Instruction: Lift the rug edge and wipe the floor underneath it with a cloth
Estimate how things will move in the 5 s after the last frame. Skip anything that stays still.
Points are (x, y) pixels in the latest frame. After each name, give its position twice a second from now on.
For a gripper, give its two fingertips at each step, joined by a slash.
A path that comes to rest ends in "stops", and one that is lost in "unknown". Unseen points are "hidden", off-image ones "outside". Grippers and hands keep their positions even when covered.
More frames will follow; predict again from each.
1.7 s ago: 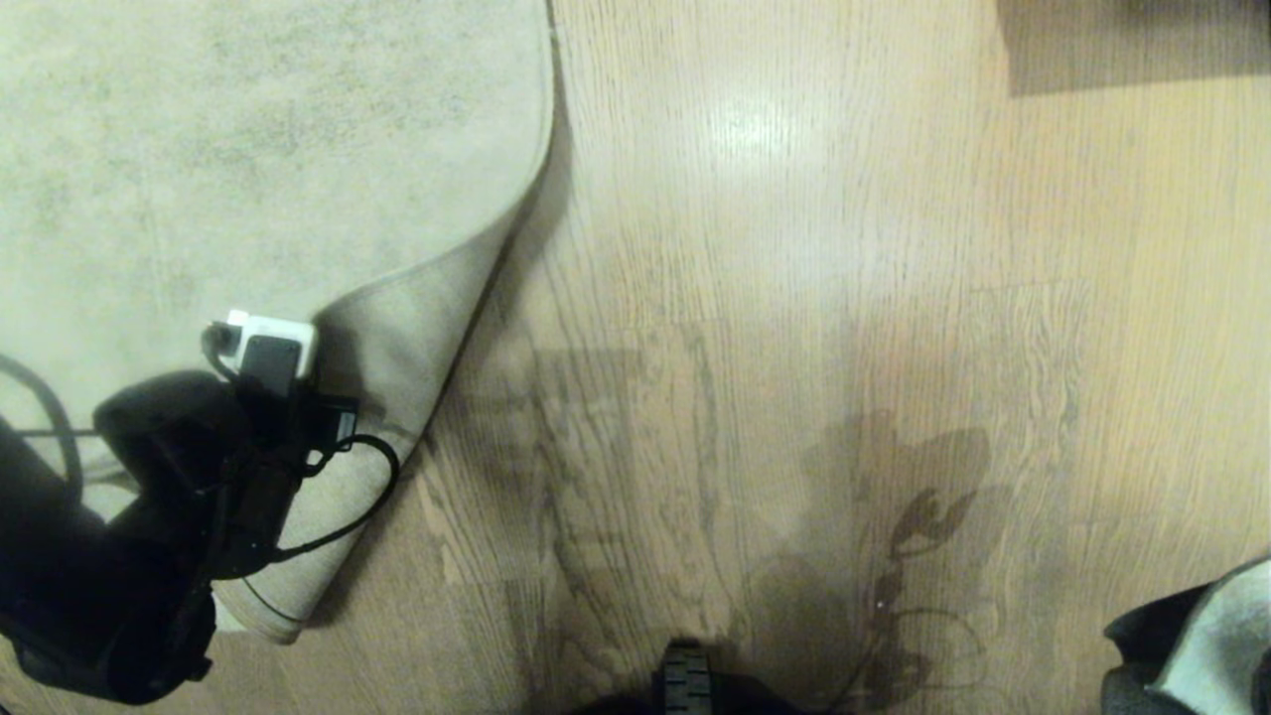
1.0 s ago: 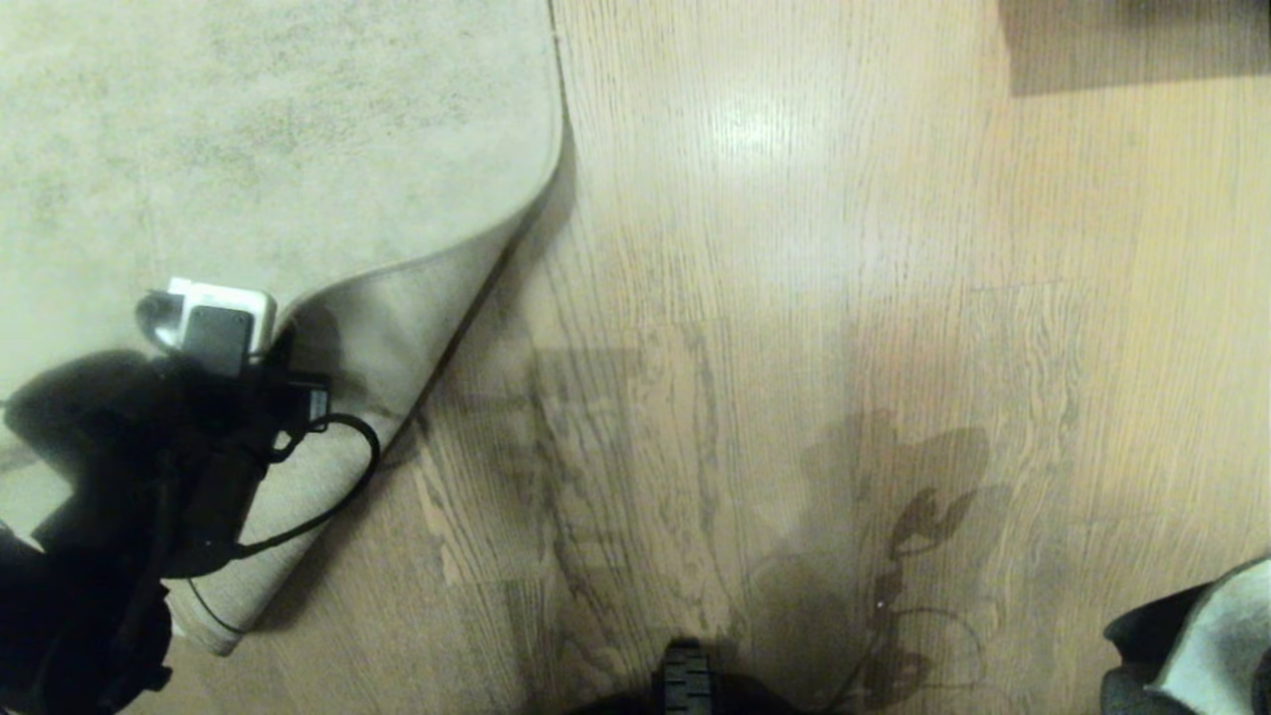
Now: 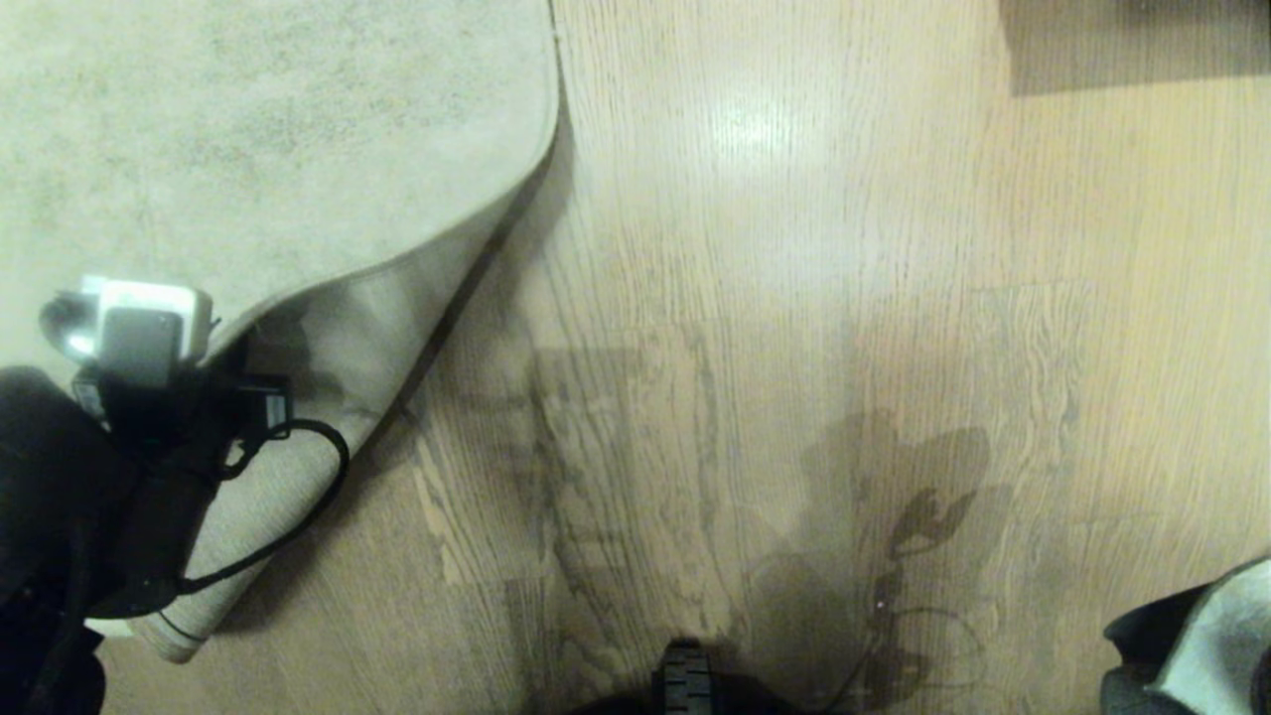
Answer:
light grey rug: (236, 262) (244, 268) (246, 270) (262, 286) (281, 305) (296, 320) stops
robot's left gripper: (245, 325)/(256, 326) (228, 328)/(292, 331) (195, 299)/(318, 305) (142, 227)/(310, 246) (170, 236)/(293, 247) (311, 307)/(315, 307) (411, 426)/(415, 426) (466, 532)/(469, 532) (495, 575)/(498, 576) (551, 539)/(553, 540) (568, 512)/(570, 512)

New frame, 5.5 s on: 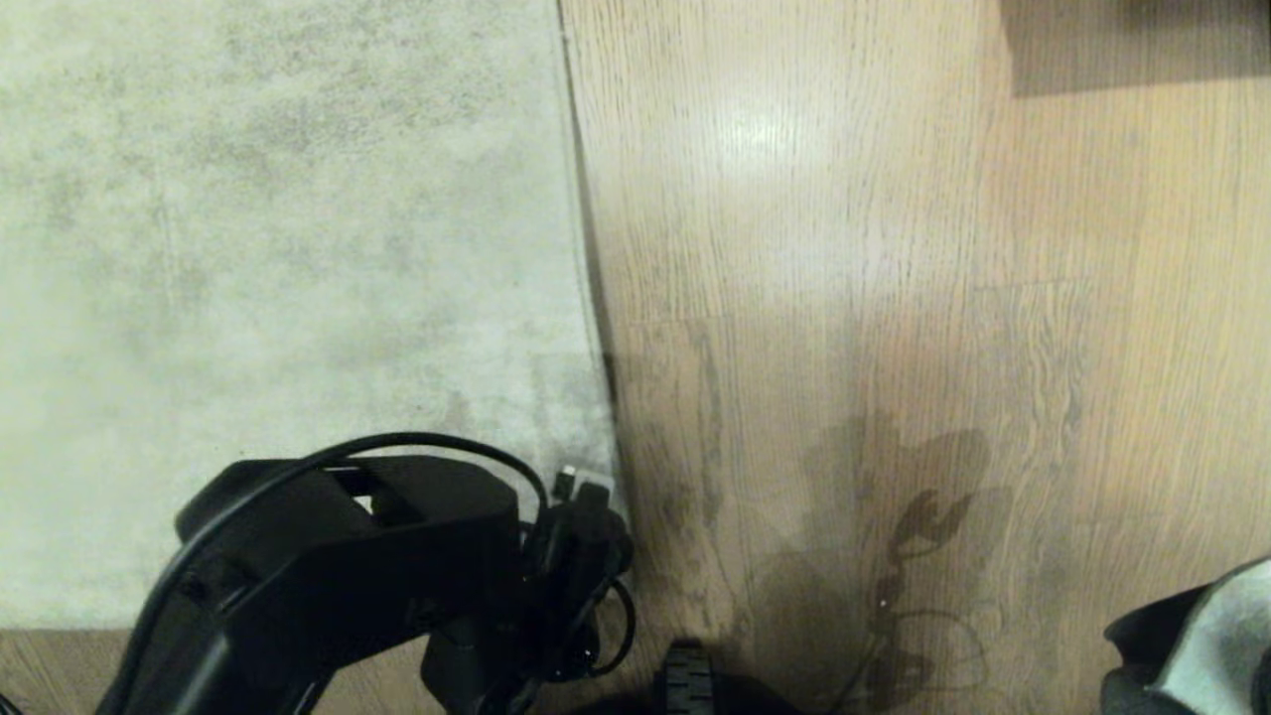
robot's left gripper: (576, 497)/(578, 497) (569, 361)/(572, 362) (493, 356)/(496, 356) (419, 374)/(422, 375) (317, 433)/(320, 434) (179, 640)/(183, 641) outside outside stops

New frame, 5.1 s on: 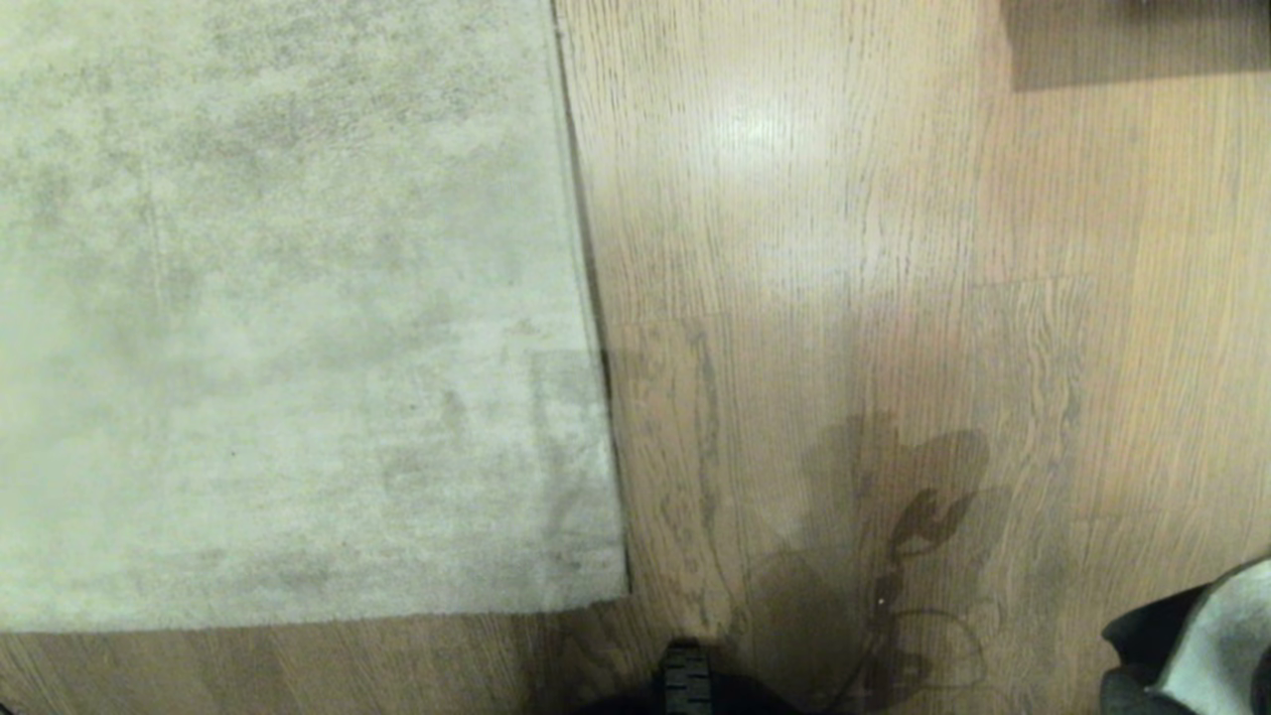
light grey rug: (298, 316) (264, 324) (225, 324) (207, 325) (209, 324) (226, 312) (263, 286) (274, 280) stops
light blue and grey cloth: (1207, 651) (1211, 654) (1209, 651) (1212, 651) (1207, 651) (1204, 649) (1201, 648) (1200, 634) (1196, 592) (1192, 551) (1183, 504)
robot's right gripper: outside outside outside outside outside outside outside outside outside outside (1269, 474)/outside

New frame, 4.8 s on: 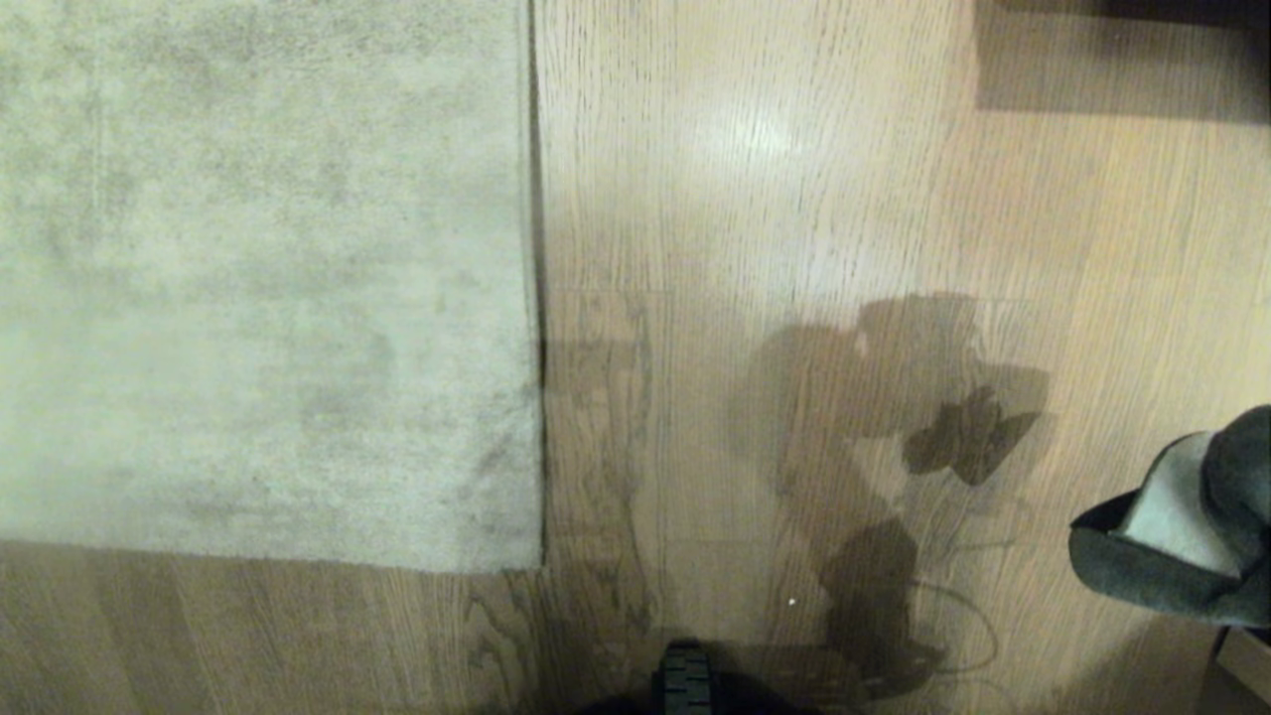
light blue and grey cloth: (1190, 526) (1174, 471) (1158, 416) (1130, 401) (1105, 401) (1100, 386) (1118, 318) (1078, 318) stops
robot's right gripper: outside (1253, 452)/(1263, 454) (1210, 415)/(1218, 418) (1154, 402)/(1199, 417) (1113, 365)/(1192, 389) (1104, 340)/(1197, 366) (1155, 310)/(1267, 336) (1180, 398)/outside (1220, 420)/outside outside outside

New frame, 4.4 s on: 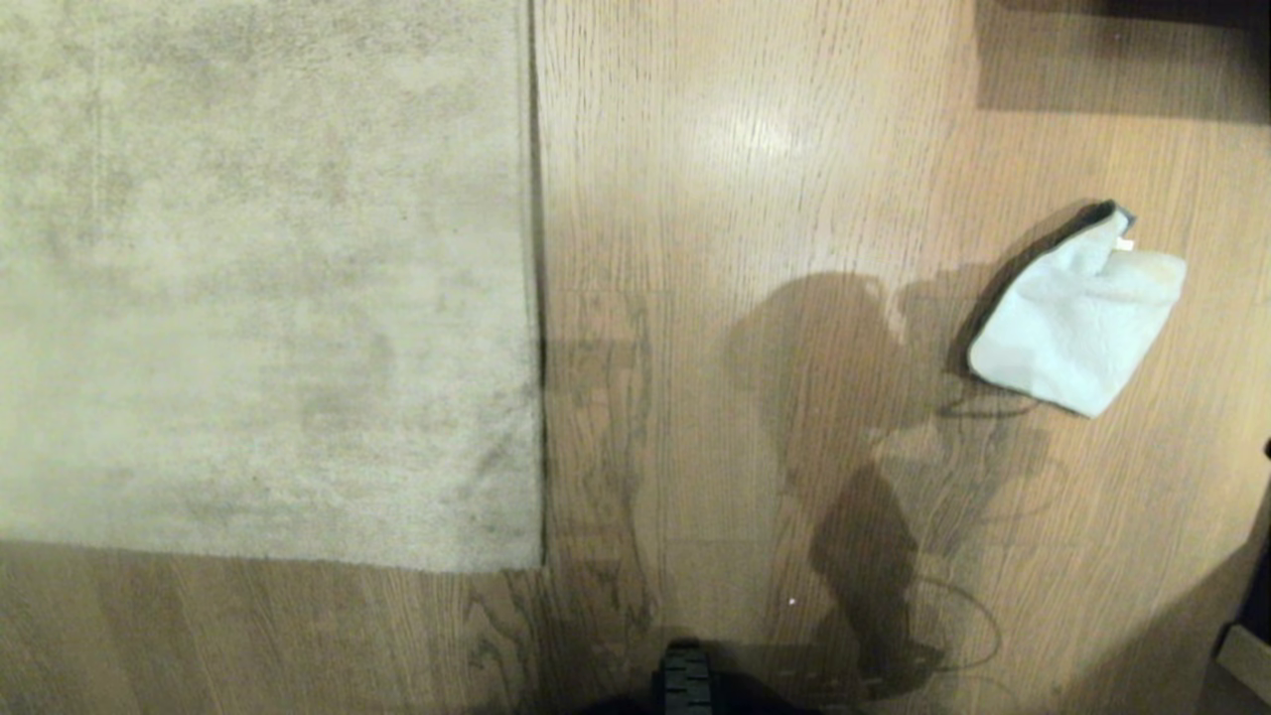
light blue and grey cloth: (1078, 318) (1078, 318) (1078, 318) (1078, 318) (1078, 318) (1078, 318) (1078, 318) (1078, 318) (1055, 330) (1018, 354) (988, 379)

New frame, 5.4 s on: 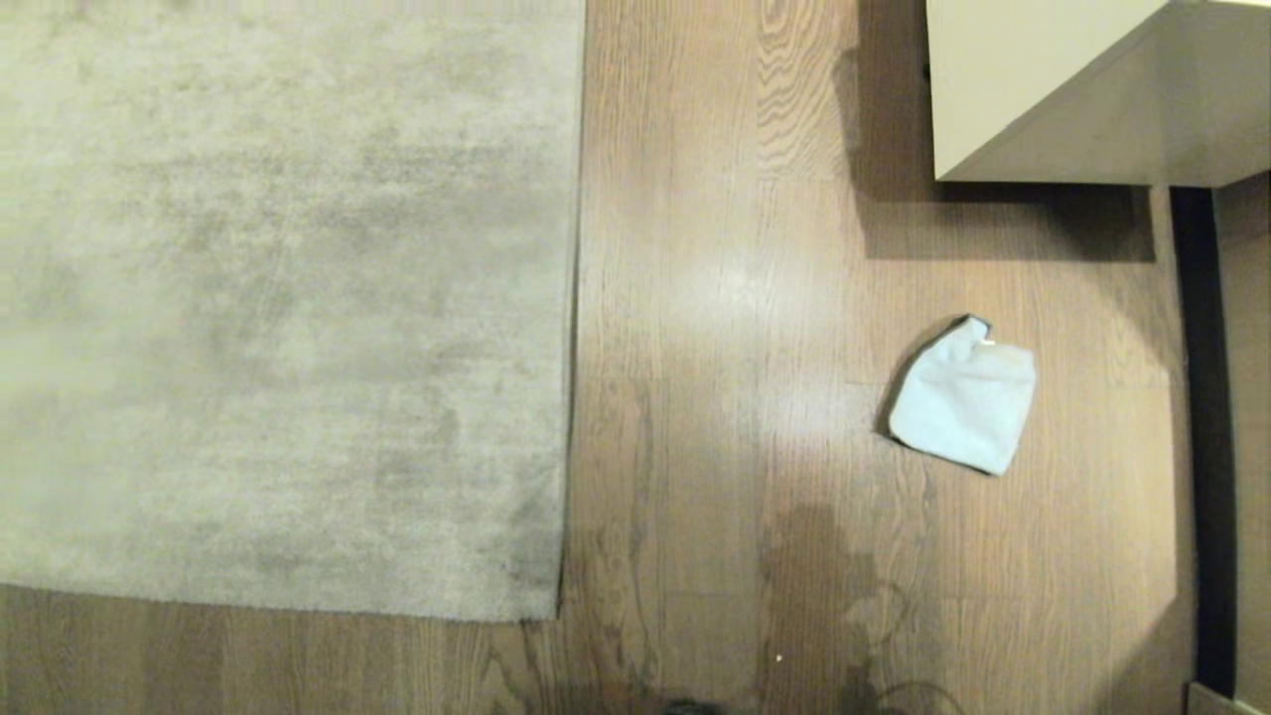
light grey rug: (288, 300) (292, 309) (302, 325) (314, 346) (326, 366) (333, 388) (338, 419) (341, 444) (344, 465) stops
light blue and grey cloth: (965, 399) (943, 425) (927, 451) (915, 477) (903, 503) (894, 530) (888, 558) (884, 588) (882, 613) stops

